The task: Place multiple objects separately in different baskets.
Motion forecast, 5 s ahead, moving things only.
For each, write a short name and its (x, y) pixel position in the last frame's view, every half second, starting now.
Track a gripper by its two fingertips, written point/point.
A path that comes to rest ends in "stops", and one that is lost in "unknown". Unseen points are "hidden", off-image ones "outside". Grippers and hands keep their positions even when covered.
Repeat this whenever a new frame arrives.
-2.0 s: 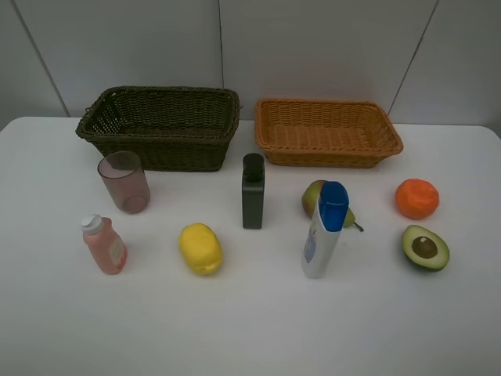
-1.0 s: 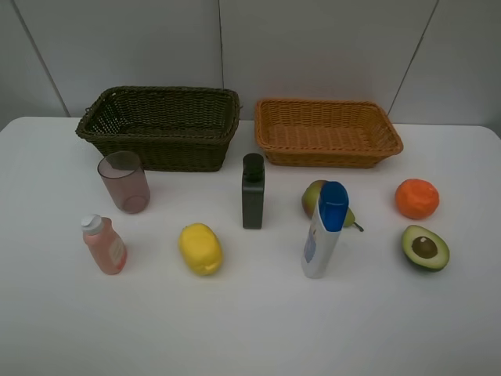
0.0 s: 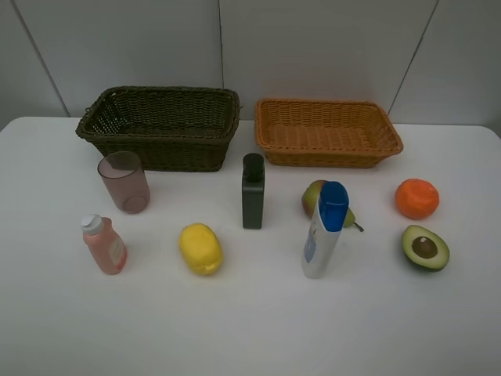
black gripper: outside outside outside (448, 193)/(499, 195) (413, 214)/(490, 216) (401, 231)/(470, 232) (392, 243)/(460, 243) (384, 255)/(451, 252) (383, 259)/(450, 256) (393, 261)/(441, 256) (395, 260)/(440, 256)

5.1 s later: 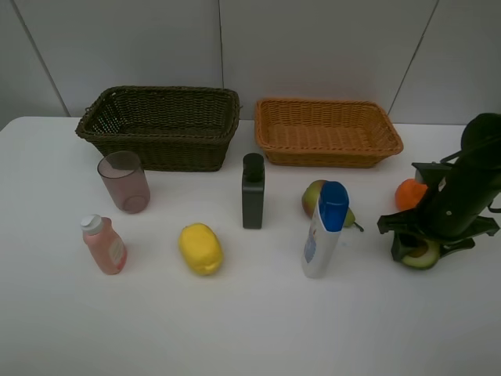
avocado half: (420, 248) (430, 207) (428, 148) (408, 90) (373, 108) (355, 118) (356, 119) (357, 119) (355, 126) stops
black gripper: (395, 260)/(440, 255) (404, 216)/(453, 213) (400, 157)/(452, 153) (382, 100)/(431, 93) (353, 116)/(392, 110) (338, 125)/(371, 120) (341, 126)/(371, 121) (340, 125)/(372, 120) (336, 128)/(372, 122) stops

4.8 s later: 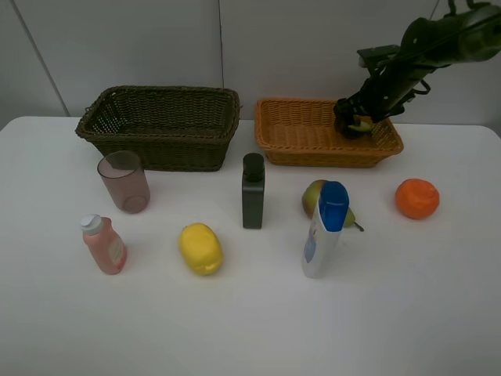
black gripper: (337, 129)/(374, 122) (335, 129)/(373, 123) (333, 126)/(373, 121) (340, 99)/(387, 92) (359, 104)/(408, 96) (379, 147)/(432, 142) (391, 168)/(446, 166) (389, 185)/(447, 184) (381, 199)/(442, 198) (383, 204)/(436, 202) (384, 204)/(432, 201)

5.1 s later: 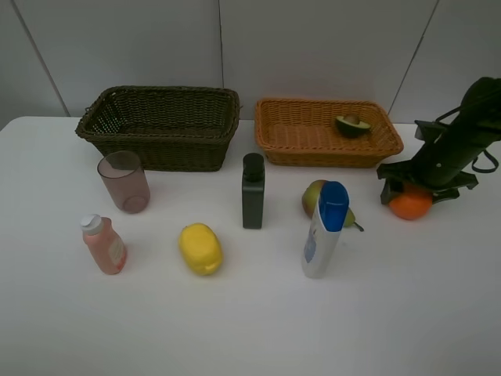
orange: (410, 199) (411, 199) (420, 177) (421, 142) (396, 119) (374, 113) (366, 116) (366, 116) (364, 119) (356, 125) (349, 132)
black gripper: (384, 204)/(432, 201) (385, 204)/(434, 201) (390, 181)/(444, 182) (391, 145)/(447, 148) (368, 121)/(420, 124) (350, 113)/(396, 116) (343, 115)/(387, 119) (343, 115)/(387, 119) (343, 115)/(387, 119) stops

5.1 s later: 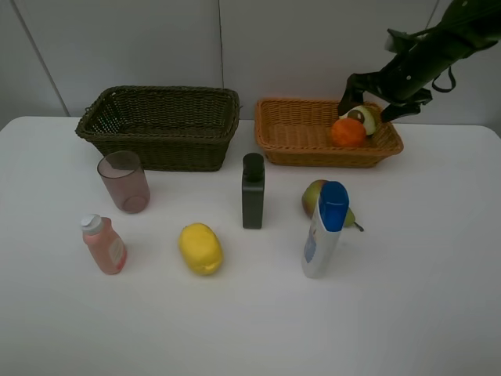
black gripper: (341, 114)/(384, 121) (324, 123)/(369, 121) (316, 157)/(362, 150) (309, 178)/(353, 170) (301, 199)/(344, 190) (298, 213)/(341, 204) (298, 213)/(341, 204) (297, 217)/(342, 207) (303, 218)/(345, 207) (308, 217)/(344, 206) (308, 217)/(344, 206)

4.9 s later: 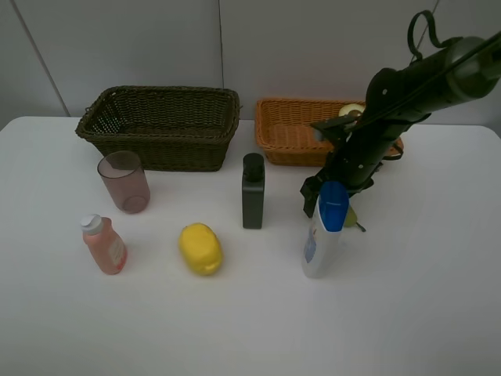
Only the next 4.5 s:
green pear: (333, 204) (334, 203) (336, 189) (334, 159) (325, 120) (318, 115) (311, 110) (312, 108) (318, 117) (309, 123)
black gripper: (308, 217)/(344, 206) (309, 215)/(345, 204) (309, 200)/(349, 188) (306, 168)/(350, 152) (298, 125)/(341, 112) (293, 119)/(334, 107) (289, 112)/(326, 103) (290, 110)/(327, 102) (290, 111)/(330, 102) (289, 112)/(332, 102)

